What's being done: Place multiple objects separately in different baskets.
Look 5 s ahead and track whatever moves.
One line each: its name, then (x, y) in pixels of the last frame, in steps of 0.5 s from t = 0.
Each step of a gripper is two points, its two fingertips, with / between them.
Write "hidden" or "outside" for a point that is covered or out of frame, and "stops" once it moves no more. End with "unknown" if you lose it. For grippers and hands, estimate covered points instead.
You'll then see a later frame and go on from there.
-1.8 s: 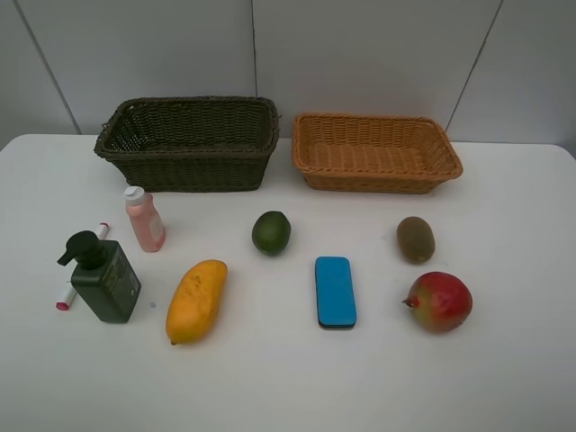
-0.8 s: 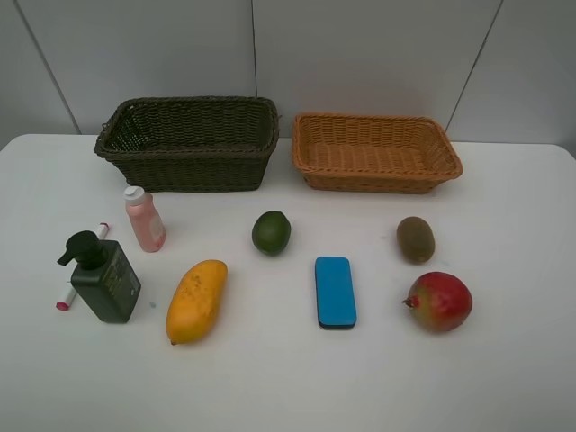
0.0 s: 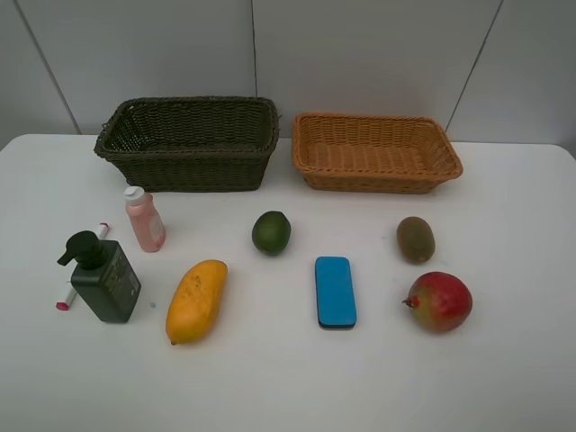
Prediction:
black robot gripper: outside outside outside outside outside (418, 215)/(473, 216) (403, 226)/(456, 225) (387, 241)/(438, 238) (386, 252)/(436, 249) (393, 253)/(431, 249) (394, 251)/(431, 248)

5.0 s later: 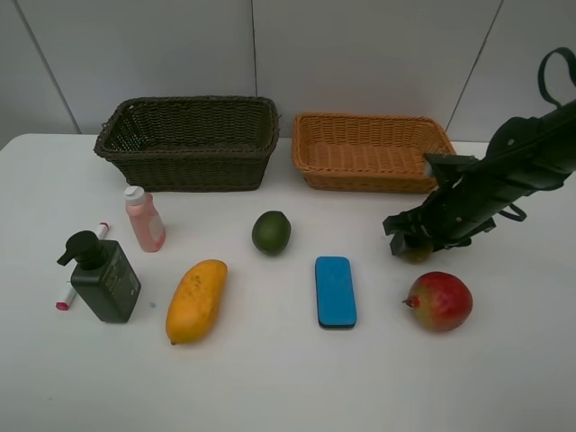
brown kiwi: (416, 239) (419, 221) (422, 202) (418, 141) (421, 106) (418, 125) (415, 143) (406, 145) (395, 151) stops
black robot gripper: (393, 253)/(431, 249) (397, 233)/(435, 230) (400, 213)/(438, 212) (396, 151)/(435, 149) (401, 114)/(438, 113) (399, 134)/(434, 134) (397, 154)/(430, 154) (394, 150)/(432, 150) (391, 146)/(437, 144) (391, 144)/(439, 136) (437, 187)/(465, 176)

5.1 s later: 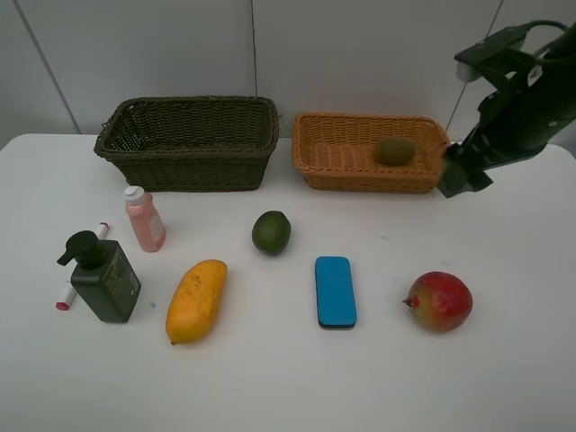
red pomegranate: (439, 301) (439, 301) (439, 301) (439, 301) (439, 301) (439, 303) (439, 304) (439, 304) (439, 304) (437, 296) (416, 223)
black robot gripper: (445, 195)/(470, 184) (477, 299)/(481, 271) (469, 323)/(470, 288) (452, 331)/(452, 290) (445, 337)/(446, 294) (439, 339)/(440, 298) (439, 338)/(441, 299) (439, 338)/(441, 299) (439, 338)/(441, 299) (436, 330)/(438, 291) (409, 258)/(416, 221)

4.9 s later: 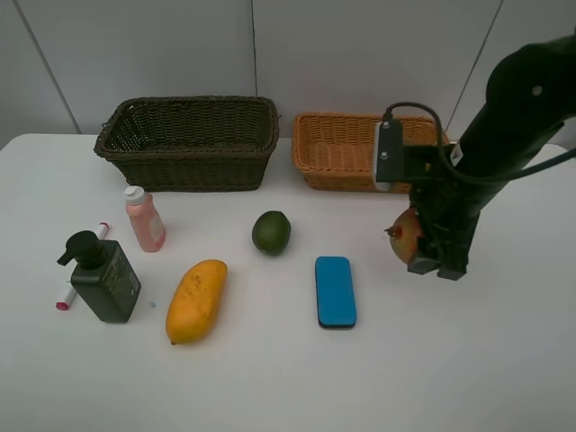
red pomegranate: (420, 236) (392, 155) (372, 109) (365, 117) (359, 125) (353, 146) stops
black robot gripper: (414, 272)/(420, 233) (382, 189)/(393, 158) (359, 140)/(375, 116) (350, 143)/(370, 122) (341, 146)/(365, 128) (333, 148)/(364, 129) (333, 147)/(364, 128) (332, 135)/(363, 118) (327, 138)/(363, 122) (312, 171)/(362, 156) (303, 208)/(364, 197)

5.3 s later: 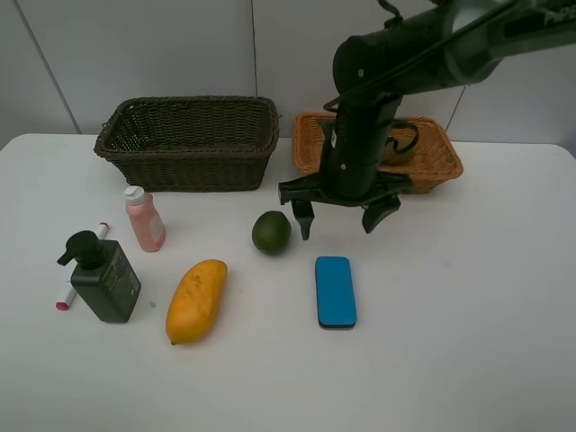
blue board eraser: (335, 292) (335, 292) (335, 292) (335, 292) (335, 292) (335, 291) (336, 289) (336, 281) (342, 251) (291, 150) (243, 87)
black robot gripper: (305, 239)/(368, 233) (308, 270)/(371, 268) (307, 281)/(369, 280) (307, 289)/(369, 286) (305, 290)/(363, 288) (311, 290)/(357, 288) (315, 288)/(354, 285) (314, 279)/(354, 277) (320, 248)/(359, 243) (269, 144)/(308, 137) (221, 78)/(260, 75)

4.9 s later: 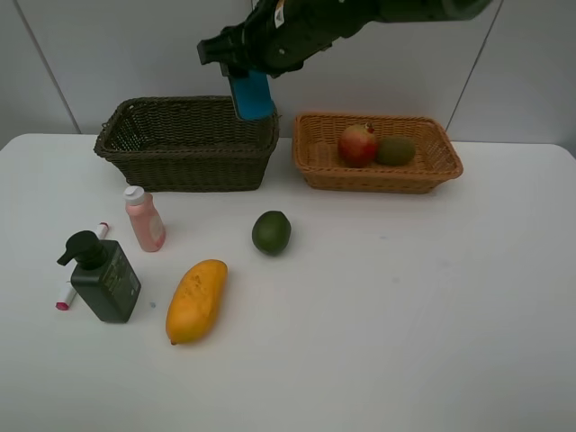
blue board eraser: (249, 88) (223, 91) (217, 108) (214, 124) (212, 139) stops
black robot gripper: (226, 77)/(265, 75) (205, 90)/(239, 88) (202, 108)/(237, 105) (202, 107)/(244, 103) (203, 105)/(250, 100) (213, 95)/(260, 89) (230, 88)/(285, 83) (242, 115)/(309, 123) (243, 151)/(311, 158) (241, 188)/(306, 192) (238, 214)/(301, 217)

